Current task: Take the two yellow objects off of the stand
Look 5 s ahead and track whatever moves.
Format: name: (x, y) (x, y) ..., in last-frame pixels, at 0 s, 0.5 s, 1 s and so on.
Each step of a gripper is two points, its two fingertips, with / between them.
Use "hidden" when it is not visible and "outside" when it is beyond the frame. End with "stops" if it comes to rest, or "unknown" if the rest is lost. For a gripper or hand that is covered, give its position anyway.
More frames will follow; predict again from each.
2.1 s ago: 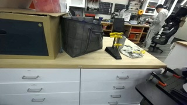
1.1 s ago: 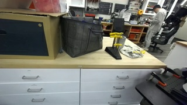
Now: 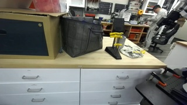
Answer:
gripper: (163, 33)/(156, 31) (160, 33)/(152, 31) (157, 36)/(147, 33) (148, 39)/(139, 35) (146, 40)/(137, 36) (144, 43)/(135, 39) (136, 50)/(127, 45) (128, 51)/(120, 45) (124, 49)/(118, 43) (123, 50)/(117, 44) (119, 51)/(115, 47)

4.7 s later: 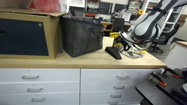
small yellow T-handle hex key: (117, 47) (118, 48) (119, 48) (119, 48) (119, 48) (119, 48) (119, 48) (119, 48) (120, 47) (120, 47) (121, 45)
gripper: (121, 51)/(115, 45) (118, 51)/(115, 48) (117, 49)/(117, 48) (118, 50)/(116, 48) (121, 52)/(116, 46) (125, 50)/(119, 44) (121, 47)/(118, 45) (120, 46)/(119, 45) (122, 46)/(121, 45) (122, 45)/(121, 44) (122, 43)/(121, 42)

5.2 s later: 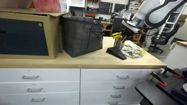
small yellow T-handle hex key: (121, 44) (130, 42) (138, 42) (146, 43) (148, 42) (142, 40) (142, 38) hidden hidden hidden hidden
gripper: (123, 42)/(122, 41) (131, 40)/(129, 39) (143, 39)/(141, 38) (149, 40)/(147, 39) (149, 39)/(147, 39) (142, 39)/(141, 39) (143, 36)/(142, 35) (144, 36)/(143, 36) (139, 39)/(137, 39) (139, 43)/(138, 43) (139, 44)/(137, 44)

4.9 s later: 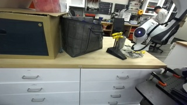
black hex key stand: (116, 53) (116, 53) (116, 53) (116, 53) (116, 53) (116, 53) (116, 53) (116, 53) (115, 53) (112, 52) (111, 52)
gripper: (139, 44)/(137, 44) (137, 44)/(133, 44) (138, 46)/(129, 44) (141, 53)/(134, 51) (135, 55)/(134, 55) (128, 55)/(128, 55) (126, 54)/(126, 54) (127, 57)/(127, 57) (123, 57)/(123, 57) (118, 57)/(118, 57) (121, 58)/(121, 58)

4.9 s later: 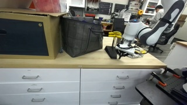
gripper: (119, 58)/(119, 58) (124, 57)/(123, 57) (128, 47)/(121, 45) (136, 35)/(126, 35) (136, 30)/(126, 30) (136, 33)/(126, 33) (134, 30)/(124, 28) (129, 29)/(120, 26) (125, 30)/(118, 27) (125, 32)/(118, 29) (123, 33)/(116, 30)

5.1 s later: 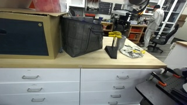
long yellow T-handle hex key: (116, 37) (116, 37) (117, 37) (117, 37) (117, 34) (117, 29) (122, 27) (131, 33) (137, 36) (142, 37) (146, 35)
gripper: (123, 33)/(116, 31) (122, 35)/(116, 32) (119, 35)/(118, 34) (119, 34)/(118, 34) (119, 31)/(118, 31) (120, 26)/(118, 25) (124, 24)/(123, 24) (133, 29)/(131, 28) (138, 31)/(136, 31) (144, 34)/(142, 34) (147, 31)/(146, 31)

